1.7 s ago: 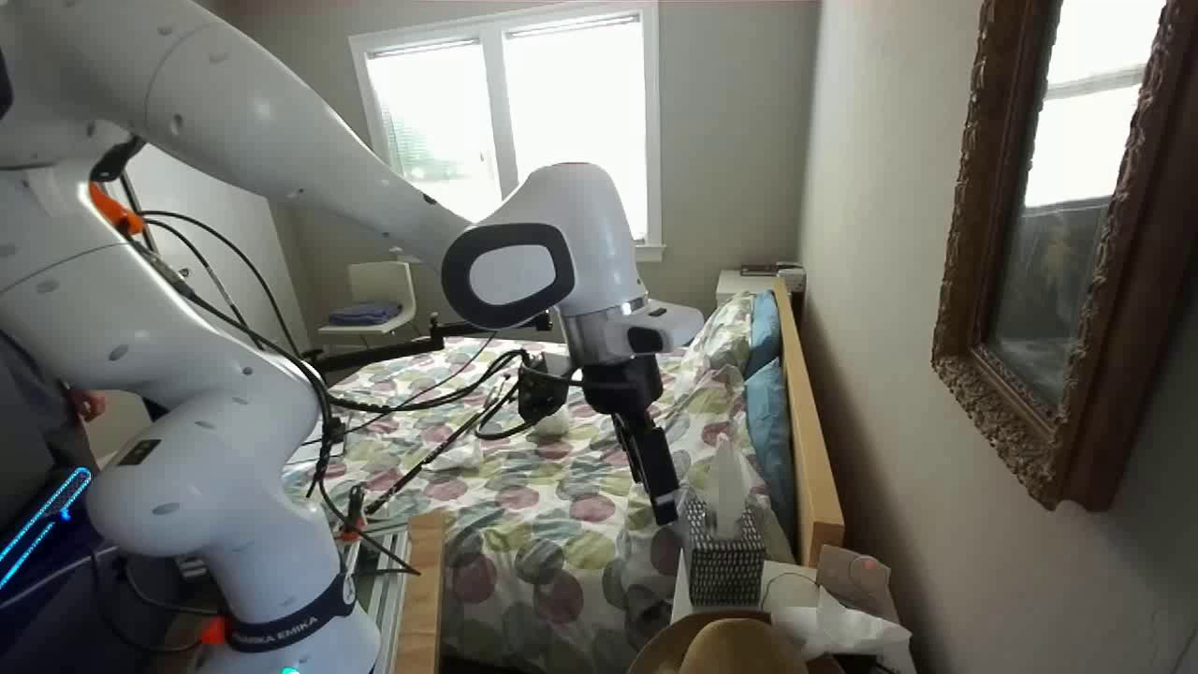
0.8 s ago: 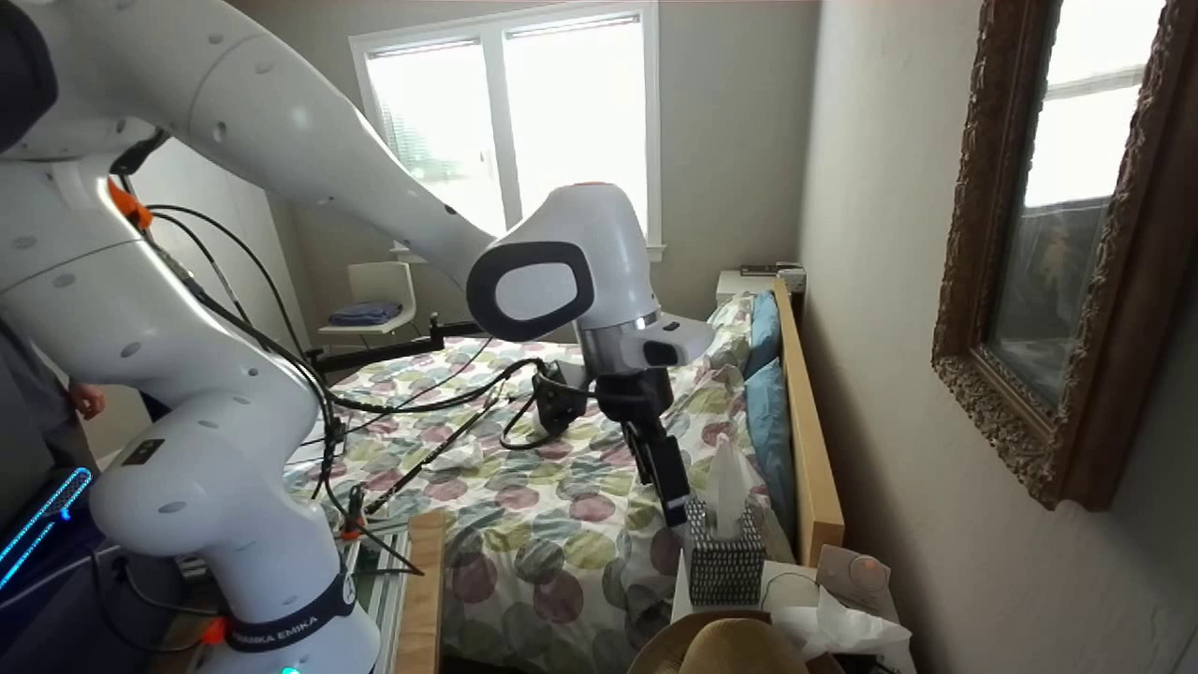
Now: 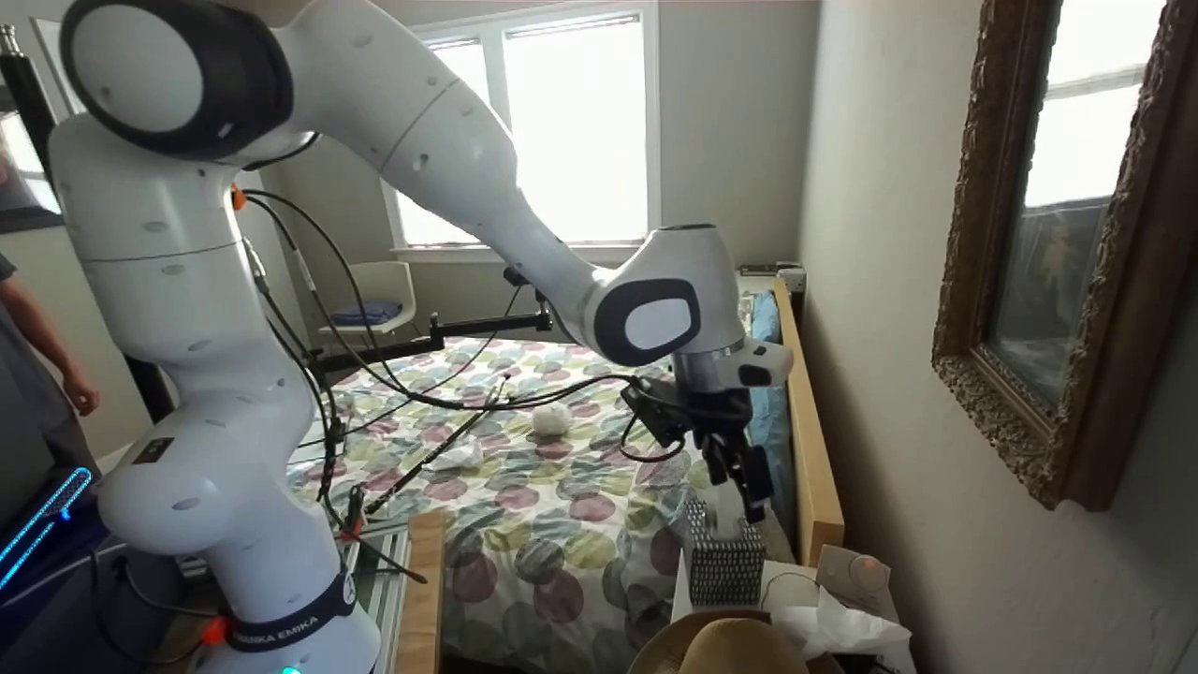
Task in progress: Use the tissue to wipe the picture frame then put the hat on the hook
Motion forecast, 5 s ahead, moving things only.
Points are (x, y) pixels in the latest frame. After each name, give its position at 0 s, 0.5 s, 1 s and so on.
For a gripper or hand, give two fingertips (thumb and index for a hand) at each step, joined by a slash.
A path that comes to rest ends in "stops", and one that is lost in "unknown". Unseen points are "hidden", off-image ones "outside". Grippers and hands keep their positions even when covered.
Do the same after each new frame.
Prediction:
gripper: (755, 519)/(721, 485) (804, 538)/(766, 503) (829, 583)/(792, 543) (834, 598)/(797, 556) (836, 622)/(799, 577) (814, 667)/(780, 619) (811, 662)/(777, 616) (801, 648)/(776, 617) (790, 636)/(785, 630) (794, 629)/(793, 628) (784, 607)/(783, 606)

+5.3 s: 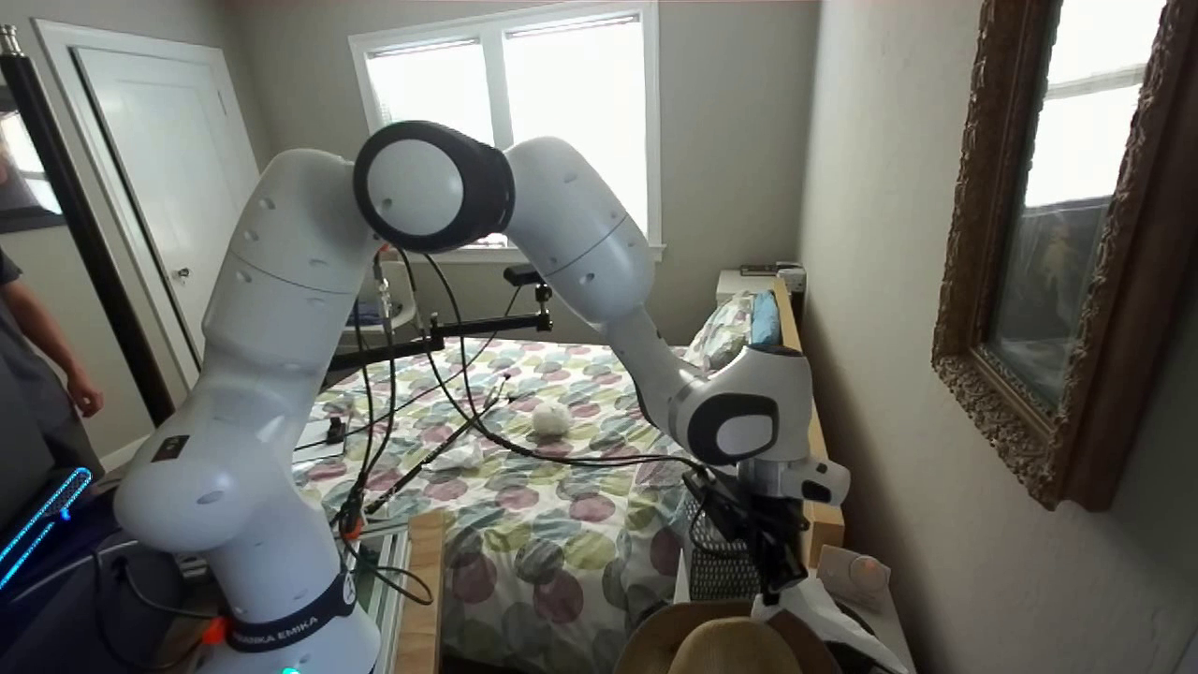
white tissue: (826, 622) (811, 617) (817, 608) (833, 595) (869, 549) (911, 459) (920, 464) (929, 460) (986, 429) (997, 431) (1002, 442)
gripper: (771, 603)/(769, 601) (762, 598)/(762, 598) (778, 583)/(777, 583) (783, 559)/(783, 558) (821, 510)/(820, 510) (861, 422)/(860, 421) (867, 435)/(867, 435) (885, 428)/(885, 427) (937, 389)/(936, 389) (968, 382)/(967, 381) (997, 406)/(997, 405)

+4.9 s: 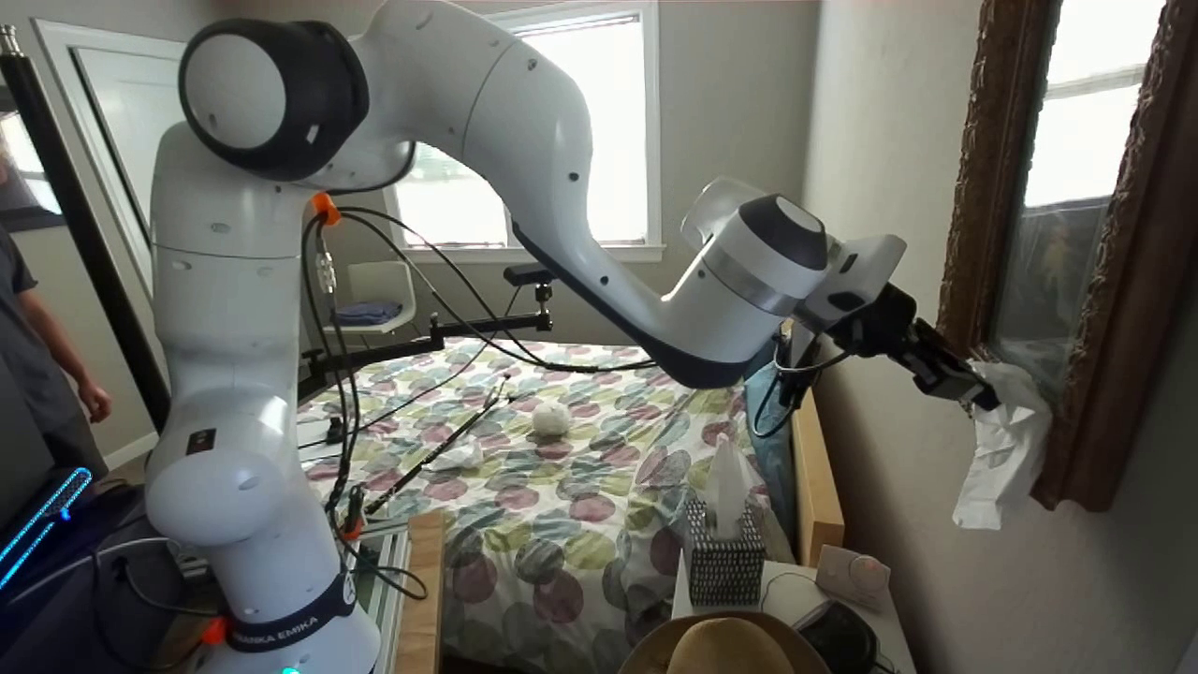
white tissue: (1003, 442) (996, 444) (956, 415) (916, 386) (938, 419) (962, 433) (968, 436) (973, 438) (960, 424) (945, 409) (942, 408)
gripper: (995, 401)/(995, 400) (968, 408)/(968, 407) (913, 374)/(912, 373) (891, 352)/(890, 352) (918, 384)/(918, 384) (956, 405)/(955, 405) (992, 425)/(992, 425) (993, 425)/(992, 424) (954, 394)/(954, 393) (920, 364)/(920, 363) (944, 384)/(943, 383)

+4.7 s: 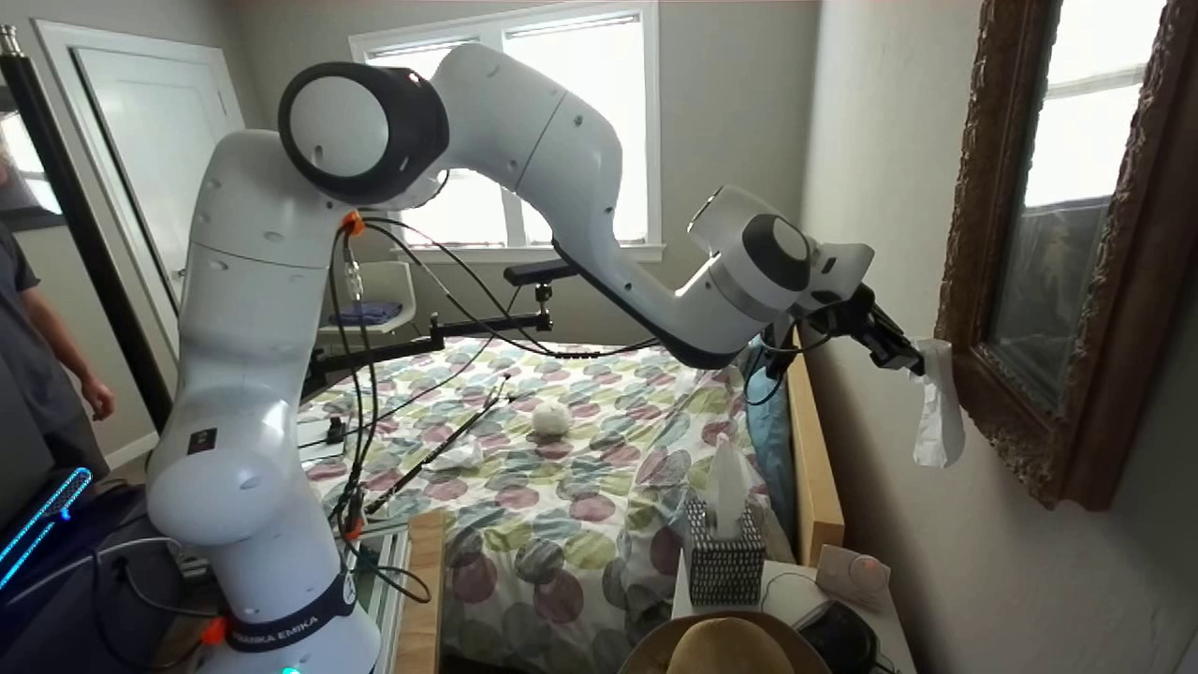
white tissue: (938, 403) (945, 413) (953, 423) (957, 434) (950, 451) (895, 535) (836, 577) (815, 594) (846, 601) (866, 615) (886, 630)
gripper: (924, 368)/(924, 368) (972, 402)/(972, 402) (982, 409)/(981, 408) (970, 404)/(970, 404) (926, 405)/(926, 404) (866, 481)/(866, 480) (794, 530)/(794, 530) (802, 543)/(802, 542) (826, 544)/(825, 544) (841, 567)/(827, 550) (842, 615)/(809, 582)

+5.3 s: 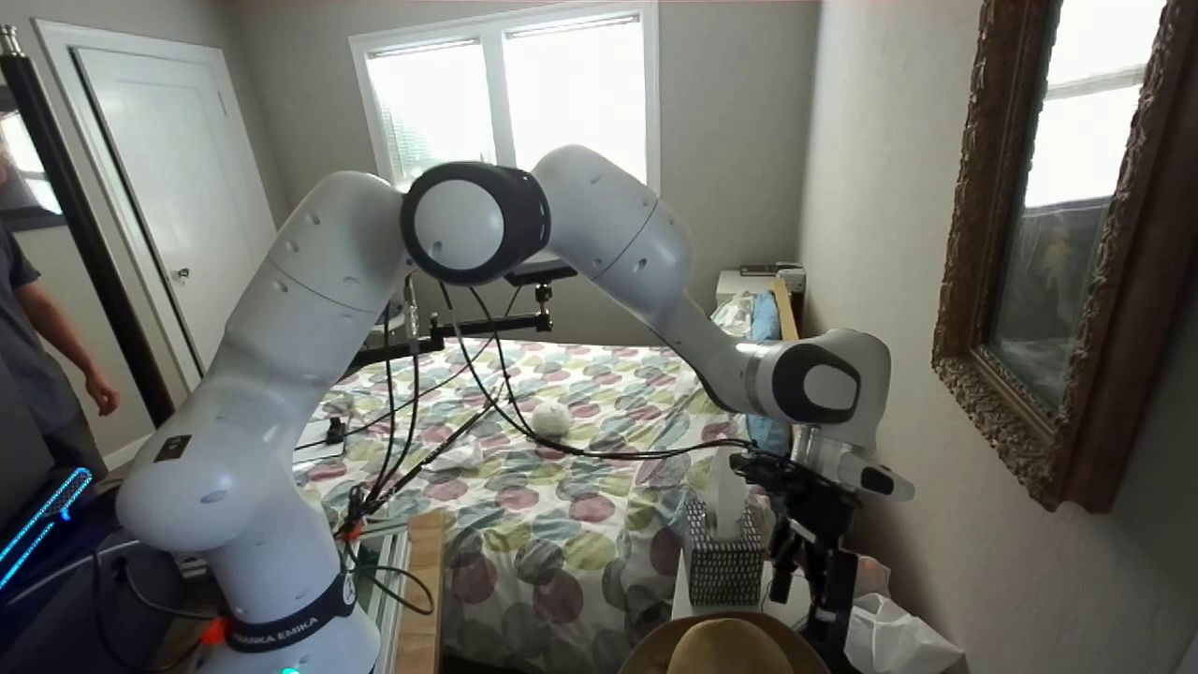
tan straw hat: (726, 661) (726, 661) (726, 661) (726, 661) (726, 661) (726, 661) (726, 661) (726, 661) (724, 661) (710, 652) (739, 637)
human hand: (99, 414)/(110, 412) (101, 412)/(112, 410) (94, 414)/(105, 412) (95, 416)/(107, 414) (95, 416)/(107, 414) (97, 416)/(108, 414) (97, 416)/(109, 414) (97, 417)/(109, 416) (97, 419)/(109, 417) (124, 407)/(133, 414) (113, 404)/(125, 407)
gripper: (816, 638)/(782, 603) (783, 644)/(752, 609) (764, 654)/(734, 619) (757, 649)/(726, 614) (751, 639)/(716, 601) (741, 670)/(706, 626) (731, 660)/(696, 619) (718, 662)/(701, 641) (717, 656)/(714, 653) (700, 635)/(698, 633) (672, 597)/(671, 594)

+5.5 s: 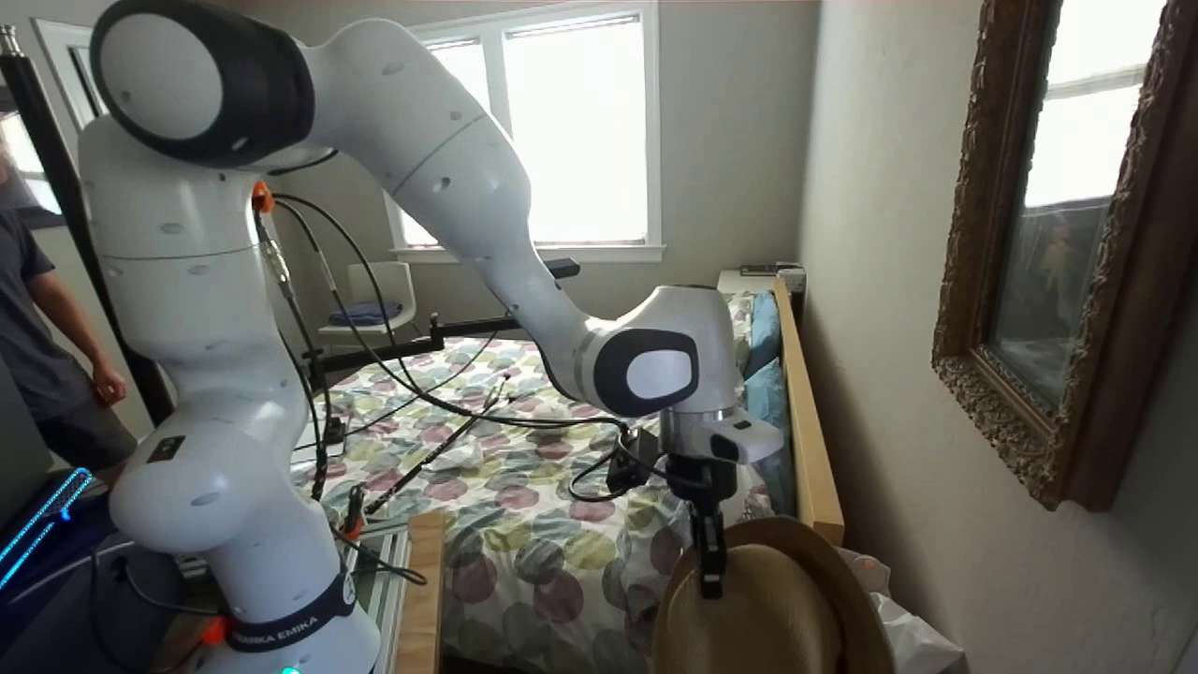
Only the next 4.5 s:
tan straw hat: (769, 622) (759, 579) (748, 537) (768, 512) (872, 412) (1009, 252) (1041, 107) (1040, 63) (1039, 19) (1035, 4)
gripper: (713, 596)/(713, 592) (735, 549)/(735, 545) (679, 485)/(680, 482) (685, 477)/(685, 474) (770, 382)/(770, 380) (858, 253)/(857, 252) (913, 106)/(912, 106) (924, 64)/(922, 66) outside outside

